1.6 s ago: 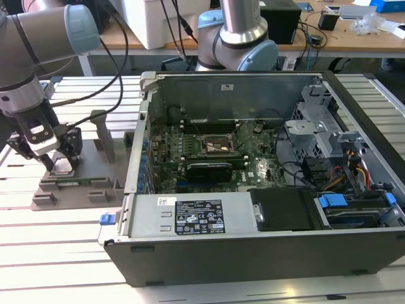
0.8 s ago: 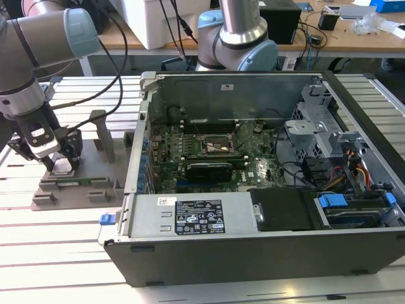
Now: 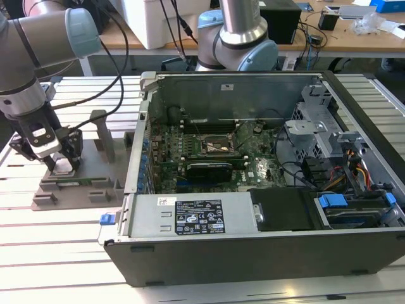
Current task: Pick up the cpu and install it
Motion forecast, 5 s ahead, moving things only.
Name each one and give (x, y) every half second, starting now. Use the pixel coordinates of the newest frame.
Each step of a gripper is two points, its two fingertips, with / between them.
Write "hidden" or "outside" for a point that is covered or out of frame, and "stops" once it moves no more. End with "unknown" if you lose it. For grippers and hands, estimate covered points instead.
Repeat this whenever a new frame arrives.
silver square CPU: (62, 167) (61, 165) (61, 163) (60, 161) (59, 159) (57, 156) (55, 153) (53, 150) (51, 147) (49, 144) (47, 141)
black two-finger gripper: (52, 171)/(76, 169) (51, 169)/(75, 167) (50, 167)/(74, 165) (49, 165)/(74, 163) (47, 163)/(72, 160) (45, 160)/(71, 158) (43, 157)/(69, 155) (41, 154)/(67, 151) (39, 151)/(65, 149) (37, 148)/(64, 145) (35, 145)/(62, 142)

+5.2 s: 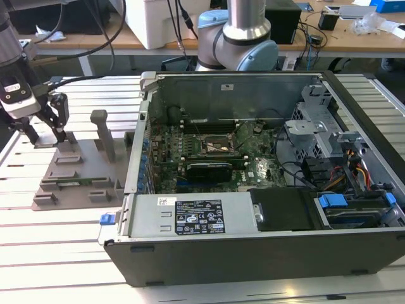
silver square CPU: (47, 140) (44, 136) (41, 132) (39, 128) (38, 125) (36, 122) (34, 118) (32, 115) (29, 110) (28, 107) (26, 104)
black two-finger gripper: (34, 144)/(61, 141) (31, 140)/(59, 137) (29, 135)/(57, 132) (26, 132)/(55, 129) (24, 129)/(53, 126) (22, 125)/(52, 123) (20, 122)/(50, 120) (17, 119)/(48, 116) (15, 115)/(46, 112) (13, 112)/(45, 109) (11, 109)/(43, 106)

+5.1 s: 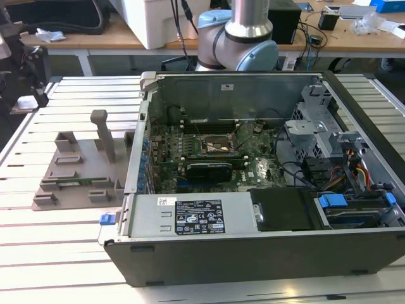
silver square CPU: (26, 104) (20, 93) (16, 85) (20, 82) (29, 82) (44, 82) (59, 82) (74, 81) (89, 81) (104, 81) (118, 80)
black two-finger gripper: (11, 108)/(43, 106) (4, 98)/(37, 95) (1, 90)/(34, 87) (5, 87)/(38, 84) (13, 86)/(47, 84) (28, 86)/(62, 84) (44, 86)/(76, 84) (59, 86)/(90, 84) (74, 86)/(105, 84) (89, 86)/(120, 84) (104, 86)/(134, 84)

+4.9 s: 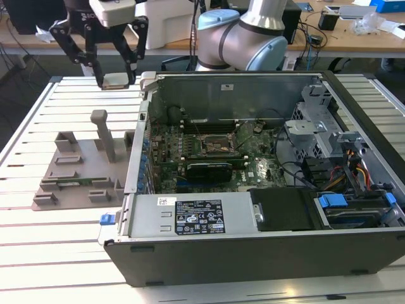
silver square CPU: (116, 80) (129, 80) (142, 80) (153, 80) (162, 81) (171, 81) (179, 82) (187, 82) (195, 83) (203, 84) (211, 86)
black two-finger gripper: (101, 86)/(132, 84) (115, 86)/(145, 83) (128, 86)/(158, 83) (138, 86)/(168, 83) (148, 87)/(178, 84) (156, 88)/(186, 85) (164, 88)/(194, 86) (173, 89)/(202, 86) (181, 90)/(210, 87) (189, 91)/(218, 88) (197, 93)/(226, 90)

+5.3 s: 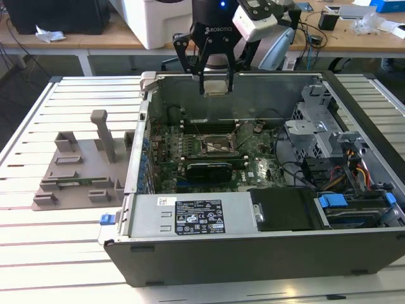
silver square CPU: (216, 87) (219, 92) (224, 97) (227, 101) (231, 106) (233, 111) (235, 115) (232, 119) stops
black two-finger gripper: (202, 94)/(230, 91) (206, 98)/(234, 96) (211, 103)/(237, 101) (215, 107)/(241, 105) (219, 112)/(244, 110) (222, 117)/(247, 115) (223, 121)/(247, 118) (221, 124)/(245, 122) stops

